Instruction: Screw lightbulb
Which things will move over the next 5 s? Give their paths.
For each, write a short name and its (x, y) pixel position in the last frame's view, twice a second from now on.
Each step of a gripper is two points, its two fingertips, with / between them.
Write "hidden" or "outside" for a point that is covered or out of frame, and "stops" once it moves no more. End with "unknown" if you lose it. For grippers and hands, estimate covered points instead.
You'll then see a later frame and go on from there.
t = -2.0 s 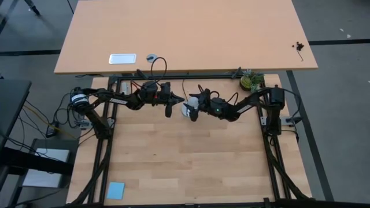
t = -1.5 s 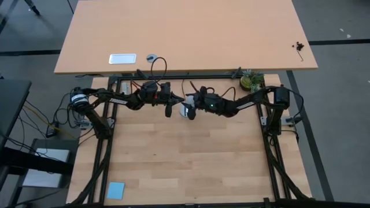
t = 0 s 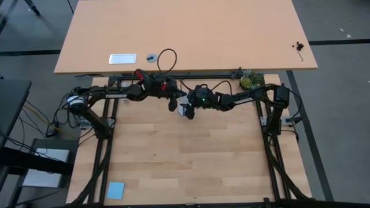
robot's right gripper: (180, 104)/(183, 97) (180, 105)/(183, 98) (179, 103)/(184, 94) (183, 100)/(187, 91) (185, 99)/(188, 92) (187, 96)/(187, 95) (188, 97)/(188, 96) (188, 97)/(188, 97) (187, 97)/(188, 94) stops

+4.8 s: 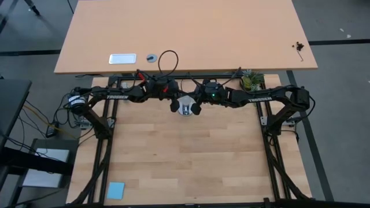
robot's left gripper: (187, 94)/(187, 94) (185, 89)/(185, 89) (182, 92)/(182, 92) (179, 98)/(179, 98) (177, 101)/(177, 101) (178, 101)/(178, 101) (179, 101)/(179, 101) (178, 103)/(178, 103) (180, 106)/(180, 106) (183, 110)/(183, 110) (185, 107)/(185, 107)
robot's right gripper: (187, 95)/(187, 94) (187, 96)/(187, 95) (186, 97)/(187, 94) (185, 95)/(188, 89) (185, 95)/(187, 88) (186, 92)/(187, 87) (180, 92)/(181, 91) (181, 90)/(181, 89) (183, 91)/(183, 90) (186, 96)/(187, 91) (188, 100)/(190, 90)

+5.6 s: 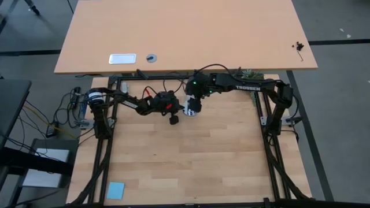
robot's right gripper: (188, 102)/(190, 94) (188, 101)/(191, 94) (188, 100)/(190, 89) (192, 102)/(194, 93) (193, 100)/(197, 94) (191, 99)/(195, 89) (195, 102)/(196, 92) (195, 101)/(197, 94) (194, 104)/(199, 95) (196, 104)/(195, 92) (196, 104)/(194, 93)

